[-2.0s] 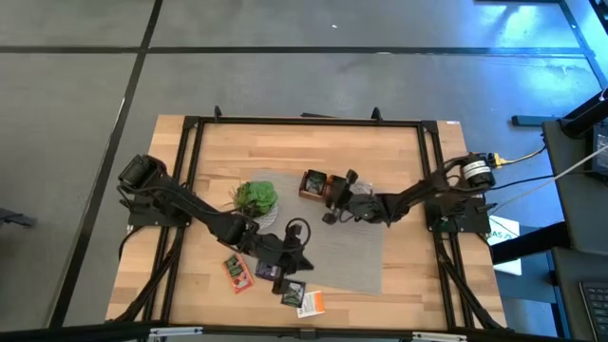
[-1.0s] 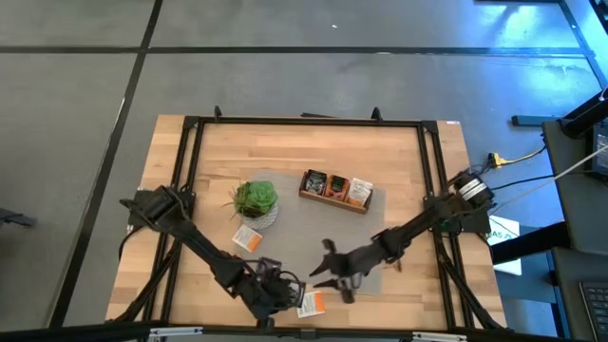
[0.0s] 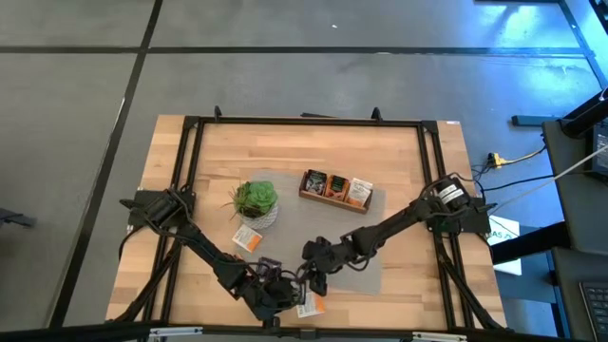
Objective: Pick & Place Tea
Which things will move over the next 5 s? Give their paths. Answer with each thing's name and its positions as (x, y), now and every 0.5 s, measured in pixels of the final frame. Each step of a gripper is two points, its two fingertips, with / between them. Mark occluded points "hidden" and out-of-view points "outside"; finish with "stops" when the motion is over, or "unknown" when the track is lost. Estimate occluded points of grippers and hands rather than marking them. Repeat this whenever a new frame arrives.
dark tea packet: (294, 294) (294, 294) (295, 293) (301, 283) (316, 260) (330, 236) (339, 224) (343, 220) (346, 217) (345, 218) (339, 223)
robot's left gripper: (289, 304)/(289, 305) (290, 304)/(290, 304) (292, 301)/(292, 302) (295, 299)/(295, 299) (294, 301)/(294, 301) (300, 267)/(300, 270) (338, 235)/(339, 246) (345, 217)/(345, 231) (344, 219)/(344, 230) (344, 223)/(344, 223) (337, 222)/(337, 223)
robot's right gripper: (302, 278)/(303, 270) (302, 285)/(304, 277) (303, 287)/(305, 279) (304, 286)/(305, 280) (304, 280)/(304, 280) (338, 244)/(339, 243) (358, 218)/(358, 217) (363, 219)/(363, 218) (355, 216)/(355, 214) (354, 217)/(354, 216) (351, 236)/(350, 220)

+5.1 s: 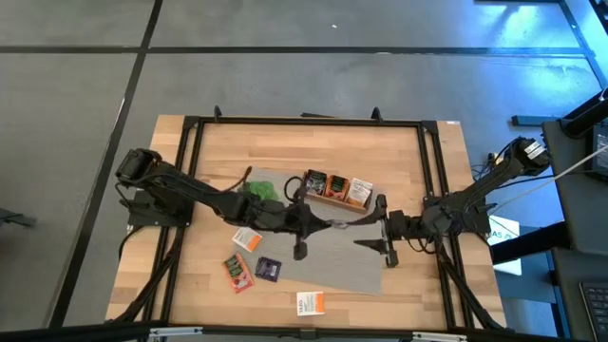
dark tea packet: (337, 224) (328, 233) (321, 241) (320, 244) (320, 244) (322, 237) (323, 211) (318, 193) (314, 182) stops
robot's left gripper: (331, 225)/(331, 225) (316, 238)/(316, 238) (315, 243)/(315, 243) (312, 245)/(312, 245) (313, 245)/(313, 245) (313, 242)/(312, 246) (313, 239)/(312, 246) (314, 249)/(312, 258) (310, 256)/(307, 265) stops
robot's right gripper: (353, 241)/(351, 224) (347, 237)/(345, 223) (328, 243)/(326, 231) (321, 245)/(320, 235) (319, 244)/(319, 240) (319, 237)/(319, 236) (328, 197)/(328, 197) (318, 183)/(319, 182) (315, 180)/(315, 179) (315, 183)/(315, 183) (314, 189)/(316, 185)

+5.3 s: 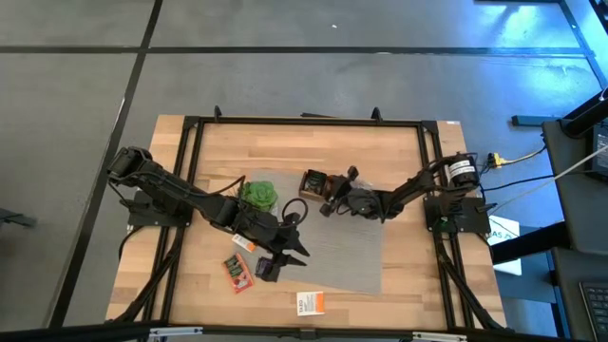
dark purple tea packet: (268, 269) (268, 269) (268, 269) (268, 269) (268, 269) (269, 269) (270, 268) (272, 268) (274, 269) (287, 267) (317, 273)
robot's left gripper: (309, 257)/(306, 265) (289, 265)/(289, 273) (267, 273)/(270, 279) (259, 268)/(262, 275) (259, 267)/(263, 273) (260, 267)/(263, 274) (262, 266)/(266, 273) (264, 265)/(268, 271) (264, 265)/(268, 271) (266, 267)/(268, 274) (280, 260)/(282, 268)
robot's right gripper: (316, 183)/(321, 177) (310, 236)/(309, 226) (308, 260)/(305, 251) (295, 269)/(292, 259) (287, 273)/(284, 265) (279, 271)/(279, 262) (281, 267)/(283, 260) (283, 268)/(286, 261) (285, 265)/(285, 264) (290, 261)/(290, 261) (326, 262)/(326, 262)

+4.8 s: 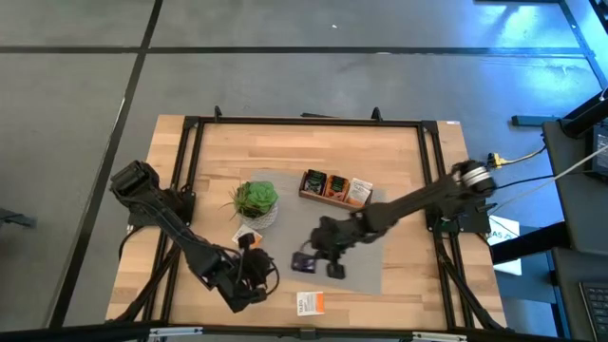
dark purple tea packet: (304, 263) (336, 289) (358, 314) (331, 297) (333, 296) (332, 295) (333, 297) (334, 299) (334, 299) (330, 297) (331, 295)
robot's left gripper: (273, 261)/(275, 269) (315, 265)/(314, 274) (333, 269)/(329, 279) (332, 271)/(328, 280) (324, 286)/(319, 294) (326, 281)/(322, 289) (328, 278)/(324, 287) (329, 273)/(326, 282) (322, 285)/(319, 293) (324, 283)/(321, 290) (323, 287)/(322, 287)
robot's right gripper: (313, 257)/(313, 257) (347, 282)/(347, 281) (363, 302)/(363, 302) (341, 290)/(341, 290) (340, 288)/(340, 288) (340, 288)/(340, 288) (342, 292)/(342, 291) (344, 293)/(344, 293) (344, 293)/(343, 293) (339, 290)/(339, 290) (337, 286)/(336, 285)

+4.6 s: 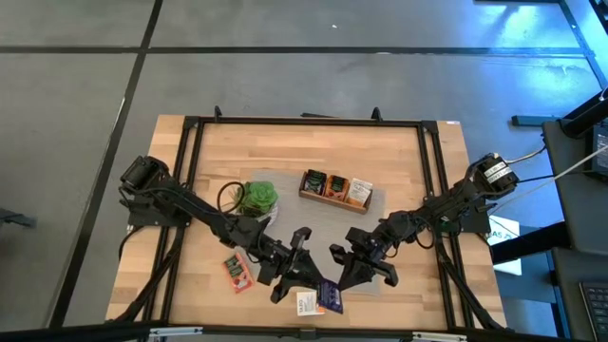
dark purple tea packet: (330, 296) (331, 295) (321, 270) (310, 244) (310, 242) (312, 231) (313, 217) (315, 203) (317, 188) stops
robot's left gripper: (324, 284)/(321, 289) (322, 288)/(322, 288) (328, 278)/(328, 278) (306, 242)/(306, 242) (308, 239)/(308, 239) (311, 238)/(311, 238) (311, 238)/(311, 239) (298, 231)/(299, 239) (295, 234)/(296, 241) stops
robot's right gripper: (339, 289)/(339, 289) (339, 287)/(336, 285) (319, 256)/(313, 246) (329, 229)/(328, 215) (321, 243)/(319, 229) (318, 239)/(317, 233) (318, 237)/(318, 237) (319, 214)/(319, 214) (320, 187)/(320, 187) (315, 188)/(315, 187) (316, 191)/(316, 190)

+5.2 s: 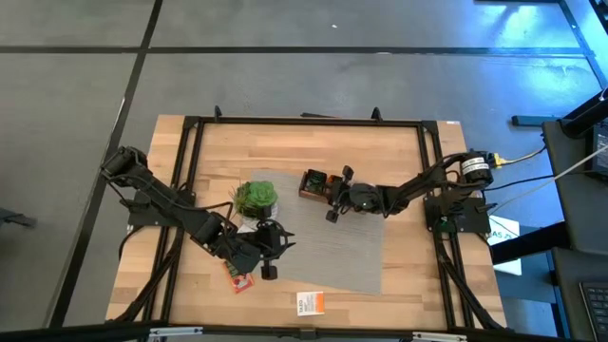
robot's left gripper: (295, 235)/(295, 242) (294, 241)/(295, 248) (301, 280)/(300, 287) (301, 308)/(300, 310) (301, 309)/(301, 309) (300, 309)/(300, 310) (300, 308)/(300, 308) (300, 308)/(300, 308) (299, 310)/(299, 310) (296, 311)/(296, 311) (300, 307)/(300, 307)
robot's right gripper: (316, 191)/(317, 186) (314, 198)/(317, 190) (330, 267)/(326, 258) (329, 298)/(324, 289) (323, 304)/(320, 296) (323, 302)/(323, 293) (322, 301)/(324, 293) (319, 305)/(321, 297) (321, 302)/(324, 295) stops

